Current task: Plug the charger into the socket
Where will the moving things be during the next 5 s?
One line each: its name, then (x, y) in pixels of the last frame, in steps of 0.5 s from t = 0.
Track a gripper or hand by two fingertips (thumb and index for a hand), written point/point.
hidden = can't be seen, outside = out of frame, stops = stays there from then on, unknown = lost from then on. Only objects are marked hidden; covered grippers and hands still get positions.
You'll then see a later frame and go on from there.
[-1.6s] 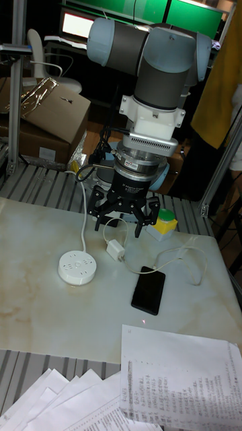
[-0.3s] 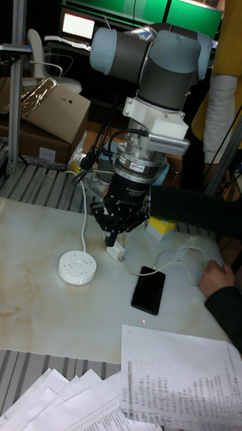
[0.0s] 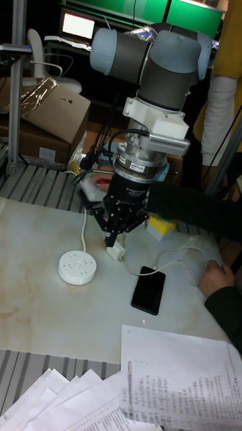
white charger plug: (116, 250) (116, 250) (116, 250) (116, 250) (116, 250) (116, 250) (115, 244) (109, 227) (102, 234) (80, 228) (58, 222)
box with red button: (97, 195) (74, 218) (56, 236) (55, 235) (46, 233) (38, 230) stops
grey box with small green button: hidden hidden hidden (90, 230) (80, 232) (70, 233) (68, 234) stops
black robot gripper: (109, 246)/(112, 245) (108, 246)/(111, 246) (107, 246)/(111, 246) (107, 246)/(111, 246) (107, 246)/(111, 246) (107, 246)/(111, 246) (110, 246)/(114, 245) (116, 241)/(121, 241) (116, 236)/(123, 236) (112, 228)/(118, 227) (108, 220)/(113, 218)
human hand on the left: (99, 187)/(92, 181) (117, 198)/(109, 190) (124, 209)/(114, 201) (98, 222)/(83, 216) (106, 224)/(93, 218) (114, 227)/(103, 220) (121, 245)/(115, 237) (113, 224)/(109, 217) (106, 226)/(102, 220) (83, 222)/(81, 215) (59, 217)/(59, 210)

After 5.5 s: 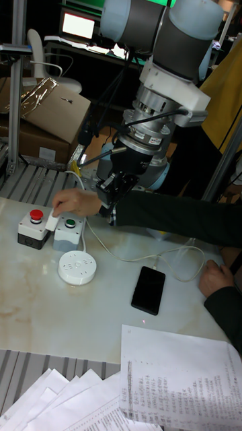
white charger plug: (53, 220) (52, 220) (52, 219) (50, 220) (35, 222) (43, 219) (54, 216) (60, 215) (58, 217) (56, 217) (55, 216)
black robot gripper: (105, 217)/(109, 215) (108, 221)/(111, 219) (110, 223)/(114, 221) (113, 225)/(117, 224) (114, 226)/(118, 225) (113, 226)/(116, 225) (111, 226)/(115, 224) (112, 225)/(115, 224) (116, 225)/(119, 225) (116, 224)/(120, 223) (116, 223)/(119, 222)
human hand on the left: (53, 215)/(53, 207) (53, 214)/(53, 206) (54, 217)/(50, 208) (54, 222)/(42, 213) (39, 223)/(26, 219) (48, 219)/(35, 217) (59, 215)/(46, 214) (65, 214)/(52, 213) (64, 216)/(49, 216) (64, 216)/(47, 213) (64, 215)/(45, 209)

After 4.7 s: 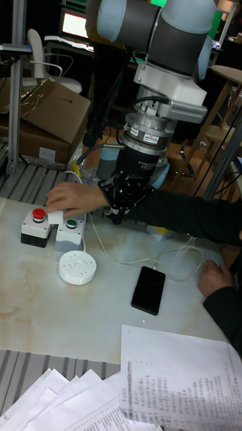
black robot gripper: (116, 223)/(119, 223) (116, 222)/(119, 222) (111, 221)/(114, 220) (102, 220)/(106, 219) (94, 218)/(97, 217) (91, 219)/(95, 217) (90, 219)/(93, 218) (56, 202)/(59, 199) (37, 193)/(39, 189) (39, 196)/(41, 192) (42, 196)/(44, 192)
human hand on the right: (220, 265)/(208, 262) (220, 265)/(208, 262) (222, 266)/(210, 262) (224, 267)/(213, 263) (226, 268)/(216, 264) (234, 299)/(226, 302) (241, 331)/(237, 339) stops

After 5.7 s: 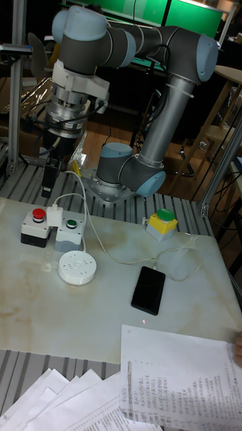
white charger plug: (54, 217) (54, 217) (54, 217) (54, 217) (54, 217) (54, 217) (54, 216) (52, 214) (60, 218) (71, 222) (77, 227)
black robot gripper: (46, 197)/(48, 193) (47, 204)/(50, 198) (48, 210)/(52, 203) (49, 214)/(53, 207) (51, 219)/(55, 210) (52, 221)/(56, 212) (53, 220)/(56, 212) (52, 217)/(54, 211) (59, 220)/(63, 214) (68, 224)/(74, 219) (73, 228)/(82, 223)

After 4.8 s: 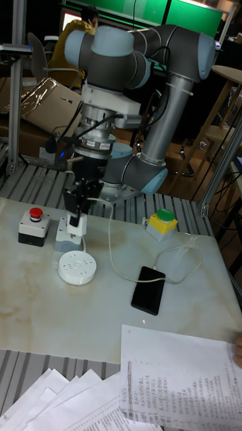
white charger plug: (77, 225) (77, 232) (78, 239) (77, 243) (77, 247) stops
black robot gripper: (73, 226)/(81, 221) (73, 233)/(83, 229) (72, 239)/(85, 236) (72, 244)/(84, 240) (71, 248)/(84, 245) stops

